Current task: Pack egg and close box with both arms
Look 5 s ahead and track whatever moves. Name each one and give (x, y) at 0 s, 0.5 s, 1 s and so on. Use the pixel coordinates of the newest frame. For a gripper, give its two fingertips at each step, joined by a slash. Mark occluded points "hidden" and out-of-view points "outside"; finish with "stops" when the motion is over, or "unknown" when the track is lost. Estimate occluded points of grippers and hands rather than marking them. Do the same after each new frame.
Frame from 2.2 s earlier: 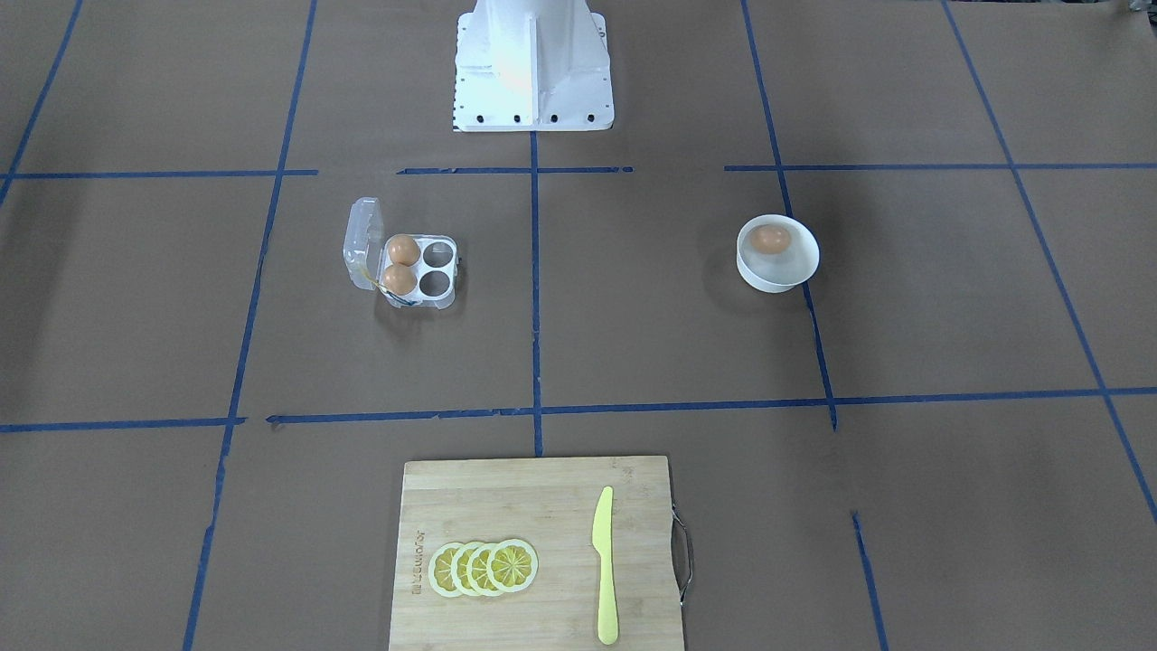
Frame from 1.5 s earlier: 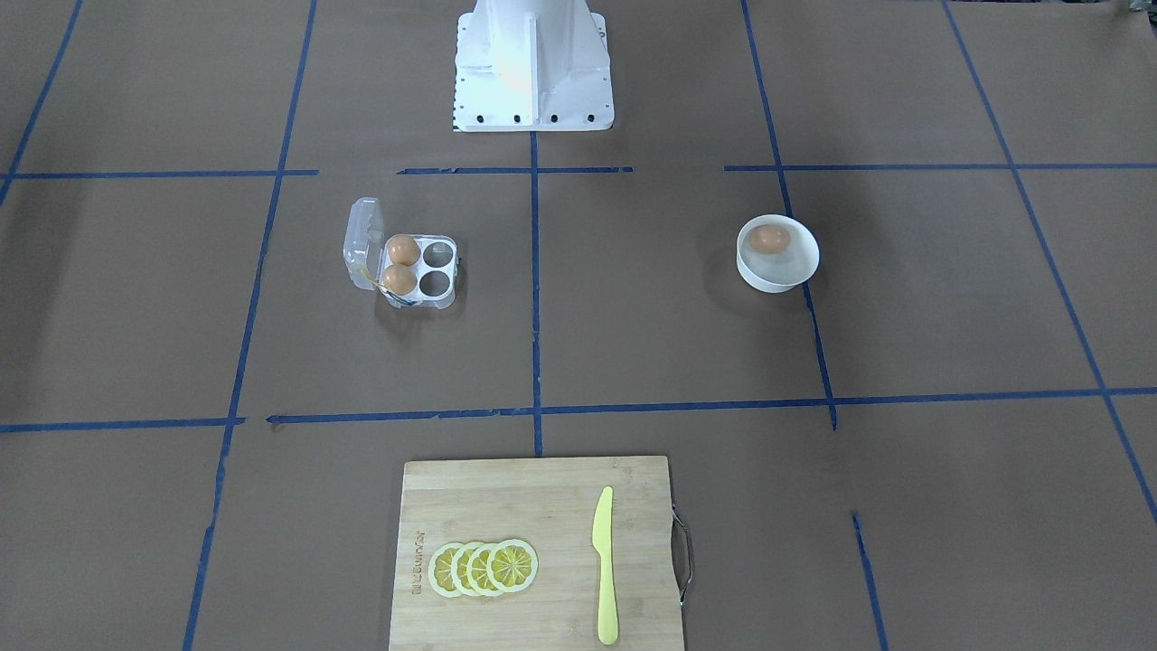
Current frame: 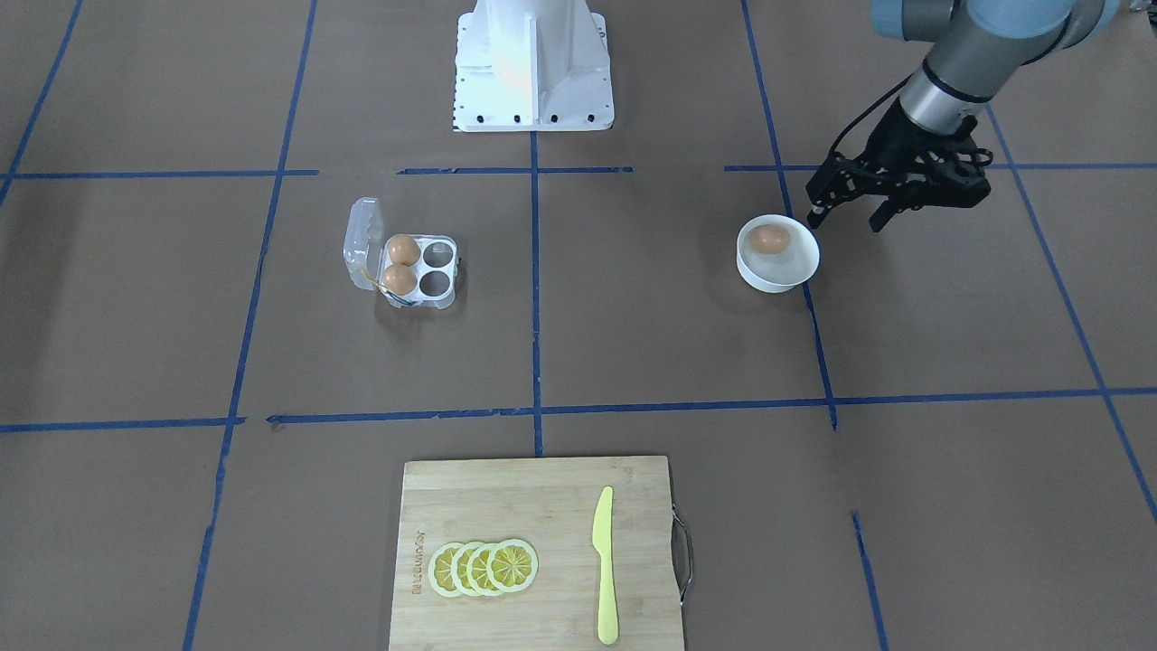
brown egg: (770, 239) (770, 239) (770, 239) (769, 238) (768, 236) (767, 234) (770, 229) (773, 225) (666, 224) (553, 227) (466, 239)
robot's left gripper: (874, 229)/(817, 225) (822, 244)/(765, 244) (812, 245)/(756, 246) (807, 247)/(754, 248) (795, 241)/(745, 241) (788, 240)/(740, 240) (781, 241)/(744, 241) (788, 235)/(749, 235) (722, 232)/(680, 230) (547, 234)/(508, 229) (451, 250)/(411, 244)

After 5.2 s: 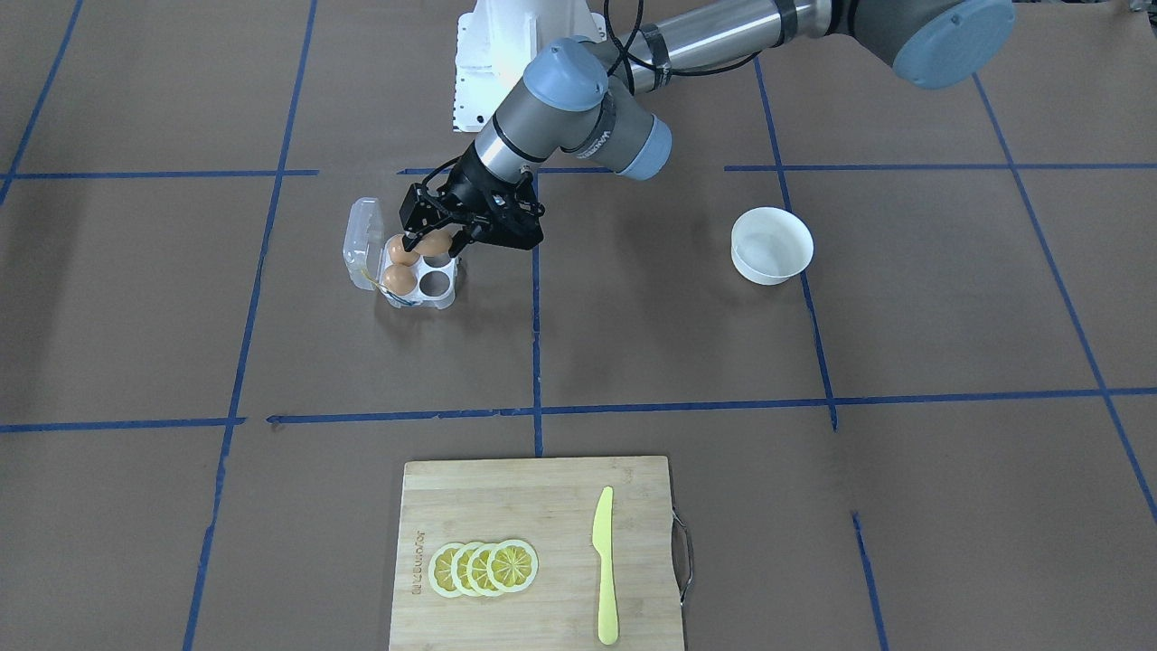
brown egg: (432, 244) (432, 263) (432, 280) stops
robot's left gripper: (447, 253)/(408, 247) (445, 252)/(405, 245) (466, 253)/(407, 244) (549, 253)/(485, 248) (692, 263)/(623, 263) (811, 293)/(738, 294) (871, 302)/(795, 302) (908, 309)/(831, 306) (1033, 313)/(951, 307) outside/(1124, 305) outside
robot's right gripper: outside outside outside (3, 239)/outside (206, 237)/(178, 240) (295, 224)/(295, 224) (400, 236)/(400, 236) (467, 230)/(467, 230) (432, 240)/(391, 247) (238, 278)/(149, 286) outside

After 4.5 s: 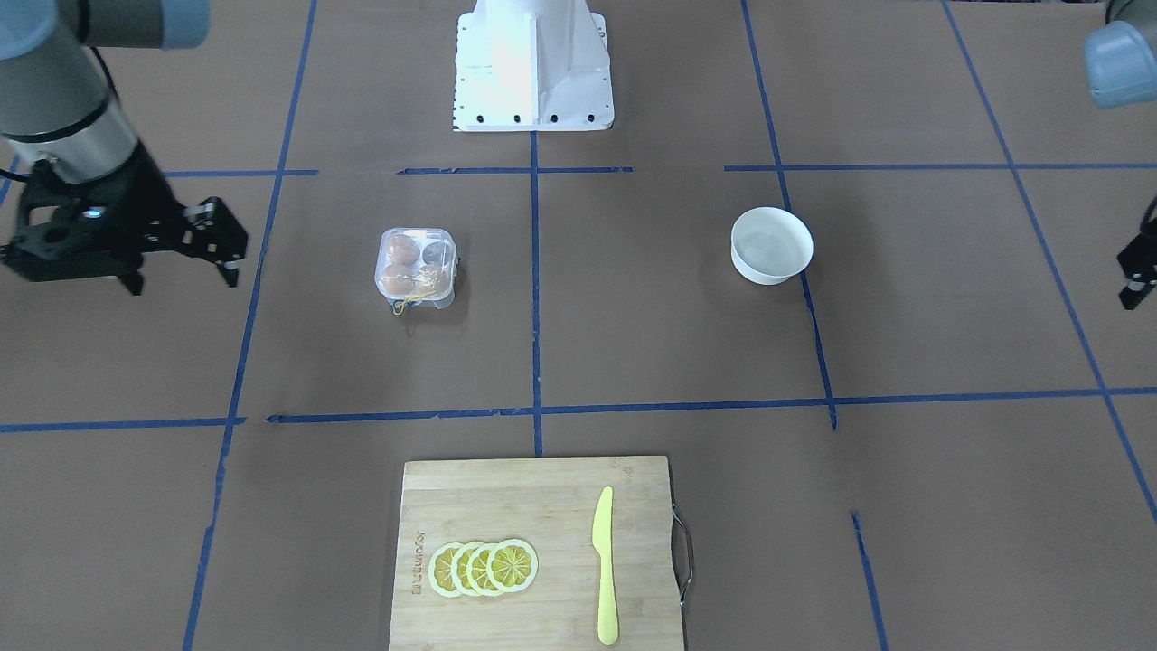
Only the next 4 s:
robot's left gripper: outside/(1128, 304) outside outside outside outside outside stops
robot's right gripper: (230, 279)/(142, 286) outside outside outside outside outside stops

